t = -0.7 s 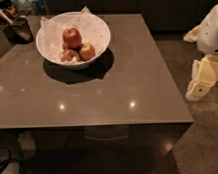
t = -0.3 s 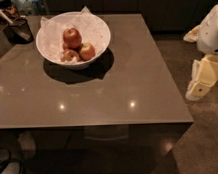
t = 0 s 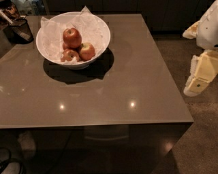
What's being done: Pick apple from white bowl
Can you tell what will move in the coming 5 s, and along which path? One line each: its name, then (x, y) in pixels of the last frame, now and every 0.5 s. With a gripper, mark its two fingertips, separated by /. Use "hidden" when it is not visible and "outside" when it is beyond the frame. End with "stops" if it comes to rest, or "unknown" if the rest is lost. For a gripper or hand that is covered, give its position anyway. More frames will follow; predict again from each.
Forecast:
robot gripper: (188, 94)/(184, 35) (175, 80)/(171, 28) (161, 69)/(159, 22) (147, 59)/(147, 16) (133, 49)/(136, 10) (122, 44)/(124, 7) (111, 38)/(113, 4) (101, 34)/(102, 3) (94, 33)/(94, 5) (87, 34)/(86, 8) (81, 34)/(79, 11)

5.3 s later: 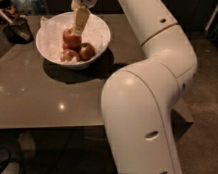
red apple: (72, 38) (72, 38) (72, 38) (72, 38) (72, 38) (72, 38) (73, 37) (72, 36) (69, 33) (65, 25) (61, 19)
robot gripper: (77, 34)/(75, 12) (76, 37)/(74, 16) (74, 40)/(73, 19) (75, 43)/(74, 23) (76, 46)/(75, 26) (76, 48)/(75, 29) (75, 47)/(76, 31) (75, 46)/(75, 30) (72, 43)/(73, 26) (69, 36)/(69, 18) (66, 32)/(66, 12)

